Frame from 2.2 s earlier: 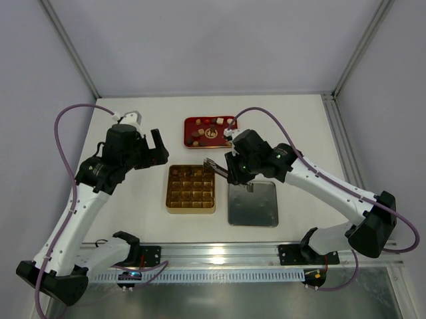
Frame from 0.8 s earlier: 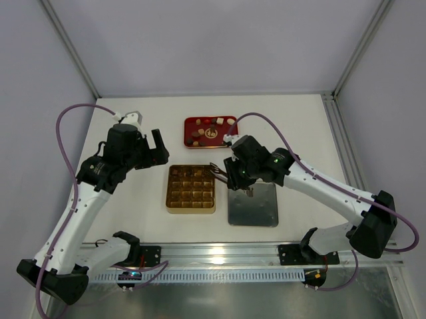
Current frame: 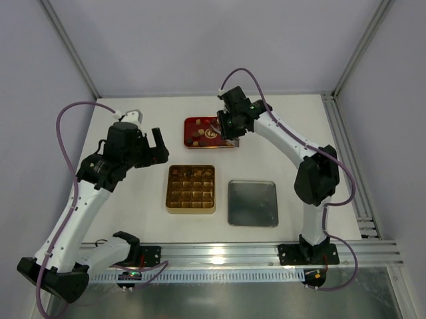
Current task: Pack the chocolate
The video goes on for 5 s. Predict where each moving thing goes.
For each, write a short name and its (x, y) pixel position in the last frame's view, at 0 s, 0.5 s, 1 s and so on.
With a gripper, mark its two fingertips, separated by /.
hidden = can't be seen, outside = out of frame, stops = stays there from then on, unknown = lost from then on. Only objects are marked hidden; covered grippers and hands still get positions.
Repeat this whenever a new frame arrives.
metal tongs: (224, 134) (224, 130) (224, 131) (225, 132) (226, 137) (209, 161) (197, 179) (195, 185) (198, 179) (216, 152) (231, 131)
dark chocolate: (212, 127) (212, 127) (213, 127) (215, 126) (212, 127) (190, 151) (174, 170) (173, 178) (175, 182) stops
robot's right gripper: (223, 138)/(229, 137) (221, 134)/(229, 132) (221, 138)/(227, 136) (222, 137)/(227, 136) (227, 138)/(232, 137) (208, 164)/(213, 162) (200, 186)/(204, 183) (198, 191)/(202, 188) (197, 192)/(203, 187) (223, 142)/(231, 140) (229, 136)/(236, 135)

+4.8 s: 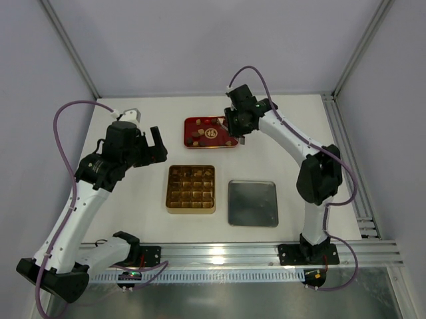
metal tongs: (231, 131) (230, 131) (230, 130) (229, 130) (230, 126) (230, 129) (233, 135) (235, 134) (230, 145) (211, 171) (206, 183)
white square chocolate: (220, 121) (220, 120) (220, 118) (220, 117) (220, 117) (221, 116) (225, 126) (225, 124) (214, 136) (191, 162) (186, 174)
robot's right gripper: (229, 135)/(236, 134) (228, 131)/(235, 130) (227, 135)/(235, 134) (227, 135)/(235, 134) (227, 130)/(235, 129) (228, 133)/(234, 132) (233, 140)/(239, 139) (233, 138)/(239, 137) (233, 145)/(239, 143) (210, 181)/(215, 178) (208, 189)/(214, 185)

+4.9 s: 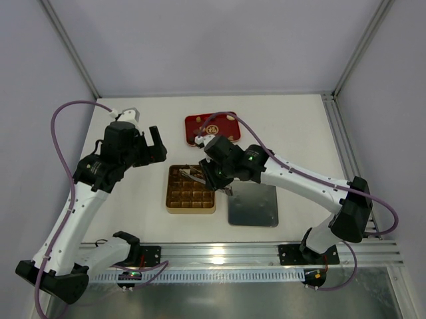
metal tongs: (206, 181) (207, 188) (207, 188) (212, 149) (212, 133) (211, 134) (210, 136) (209, 136) (211, 133) (213, 131) (219, 139)
white square chocolate: (186, 172) (188, 180) (187, 183) stops
round brown chocolate: (197, 132) (197, 132) (197, 132) (197, 132) (197, 132) (197, 132) (197, 132) (197, 130) (199, 127) (201, 123) (202, 129)
robot's right gripper: (208, 186)/(214, 183) (209, 193)/(215, 189) (208, 194)/(215, 189) (211, 158)/(220, 154) (212, 137)/(220, 134) (211, 138)/(218, 135) (210, 142)/(217, 139) (207, 142)/(214, 139) (209, 142)/(214, 140) (212, 137)/(217, 135) (214, 134)/(218, 132)

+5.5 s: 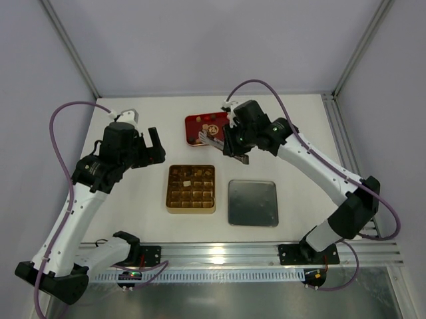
metal tongs: (224, 148) (220, 180) (219, 187) (218, 187) (228, 169) (260, 143) (280, 125) (283, 123) (283, 128) stops
round brown chocolate: (202, 135) (198, 169) (197, 177) (197, 182) stops
robot's left gripper: (138, 156)/(164, 152) (139, 156)/(164, 151) (139, 155)/(164, 151) (139, 155)/(164, 151) (139, 155)/(165, 151) (144, 157)/(169, 153) (153, 162)/(176, 159) (155, 163)/(178, 161) stops
robot's right gripper: (225, 153)/(230, 151) (220, 189)/(225, 186) (219, 191)/(225, 188) (218, 192)/(224, 188) (226, 176)/(234, 173) (265, 143)/(273, 144) (278, 126)/(285, 128) (278, 128)/(287, 130) (279, 135)/(288, 137) (277, 137)/(291, 141) (276, 135)/(295, 139)

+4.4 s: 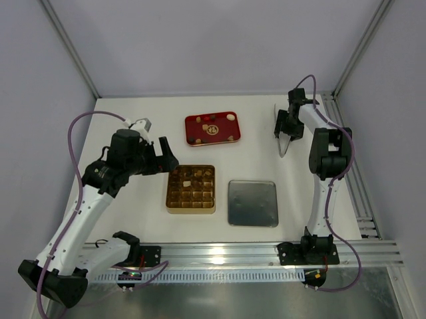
silver tin lid: (253, 203) (253, 203) (253, 203) (253, 203) (251, 203) (246, 196) (249, 186) stops
robot's left gripper: (155, 165)/(178, 162) (155, 165)/(178, 162) (158, 167)/(180, 164) (166, 168)/(187, 165) (171, 170)/(190, 166) (174, 172)/(193, 167) (180, 170)/(197, 163) (188, 170)/(205, 163) stops
robot's right gripper: (277, 137)/(291, 140) (275, 137)/(294, 140) (280, 141)/(298, 146) (273, 190)/(285, 193) (272, 194)/(278, 196) (271, 191)/(271, 191) (276, 174)/(276, 174) (276, 168)/(276, 168) (275, 185)/(280, 187) stops

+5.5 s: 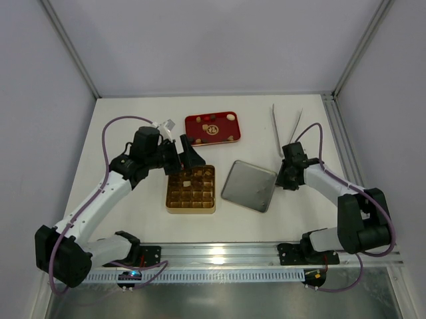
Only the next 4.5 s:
silver tin lid: (250, 186) (250, 186) (249, 186) (248, 186) (255, 180) (257, 179) (255, 181) stops
robot's left gripper: (188, 168)/(205, 162) (188, 168)/(205, 162) (189, 169)/(206, 163) (202, 176)/(220, 172) (217, 172)/(235, 169) (224, 171)/(242, 169) (228, 166)/(244, 165) (228, 168)/(244, 167) (231, 168)/(243, 168) (230, 168)/(236, 169)
robot's right gripper: (278, 185)/(283, 187) (277, 181)/(282, 183) (274, 180)/(277, 181) (276, 180)/(276, 180) (284, 172)/(284, 172) (285, 172)/(285, 172) (285, 171)/(285, 171) (281, 175)/(286, 178) (279, 179)/(284, 182) (278, 177)/(283, 179)

